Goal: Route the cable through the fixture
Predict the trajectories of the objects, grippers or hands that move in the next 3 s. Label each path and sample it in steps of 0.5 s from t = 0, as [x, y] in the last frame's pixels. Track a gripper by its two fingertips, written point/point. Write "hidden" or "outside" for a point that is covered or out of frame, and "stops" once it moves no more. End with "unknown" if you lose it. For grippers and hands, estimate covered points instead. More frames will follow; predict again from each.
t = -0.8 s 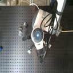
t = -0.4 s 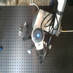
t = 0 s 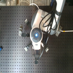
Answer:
white cable with tape marks: [55, 31] [54, 31] [53, 30] [53, 30] [53, 30] stops
robot's right gripper: [37, 36]/[37, 35] [36, 36]/[36, 35] [36, 33]/[36, 33] [35, 32]/[36, 32] [35, 32]/[35, 32] stops

